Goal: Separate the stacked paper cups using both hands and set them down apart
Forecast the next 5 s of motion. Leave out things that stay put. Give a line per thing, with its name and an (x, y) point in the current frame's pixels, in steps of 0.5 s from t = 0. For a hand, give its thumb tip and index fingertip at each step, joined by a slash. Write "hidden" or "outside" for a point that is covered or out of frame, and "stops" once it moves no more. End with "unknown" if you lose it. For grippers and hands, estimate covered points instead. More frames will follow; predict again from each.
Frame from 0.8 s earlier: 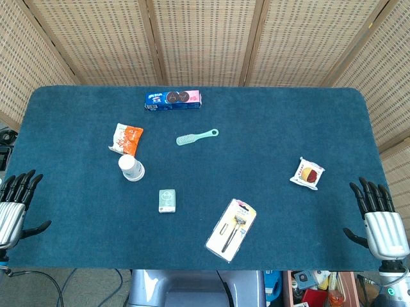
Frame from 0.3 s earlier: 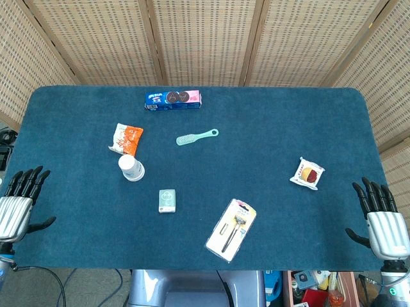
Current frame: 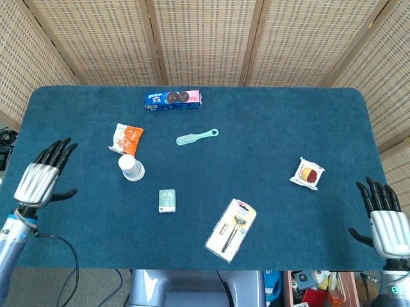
white paper cup (outer): (131, 168) (131, 168) (131, 168) (131, 168) (148, 162) (181, 162) (210, 165) (217, 166) (218, 169) stops
white paper cup (inner): (132, 169) (132, 169) (132, 169) (132, 169) (152, 164) (186, 163) (216, 167) (223, 168) (223, 171) stops
left robot hand: (77, 191)/(78, 145) (119, 172)/(131, 132) (124, 175)/(135, 148) (128, 175)/(133, 154) (143, 169)/(143, 147) (174, 168)/(171, 145) (202, 169)/(201, 147) (211, 170)/(209, 149) (213, 173)/(211, 152) (214, 174)/(213, 153) (214, 174)/(213, 154)
right robot hand: (349, 228)/(357, 182) (354, 227)/(363, 181) (358, 226)/(368, 180) (357, 226)/(367, 180) (346, 216)/(348, 174) (327, 200)/(322, 167) (290, 186)/(281, 163) (257, 183)/(246, 165) (243, 180)/(233, 166) (238, 179)/(230, 168) (237, 180)/(228, 169)

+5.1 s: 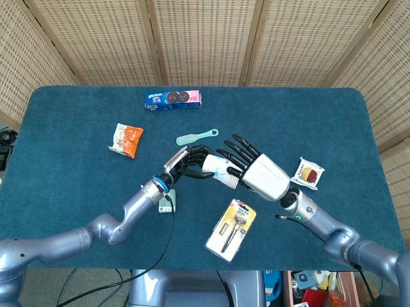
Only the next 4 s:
white paper cup (outer): (220, 170) (220, 171) (222, 171) (212, 164) (190, 153) (149, 149) (126, 158) (130, 169) (131, 169)
white paper cup (inner): (224, 173) (224, 173) (227, 173) (233, 174) (248, 176) (276, 181) hidden (270, 198) (269, 203)
left robot hand: (214, 174)/(213, 154) (215, 175)/(215, 155) (217, 176)/(215, 156) (207, 170)/(205, 150) (185, 160)/(182, 140) (144, 156)/(143, 135) (121, 165)/(123, 144) (119, 170)/(125, 131) (90, 177)/(85, 130)
right robot hand: (237, 180)/(227, 169) (237, 180)/(227, 170) (239, 181)/(229, 171) (246, 181)/(237, 171) (260, 184)/(251, 173) (279, 186)/(271, 175) (287, 187)/(280, 179) (286, 179)/(266, 160) (319, 195)/(310, 155)

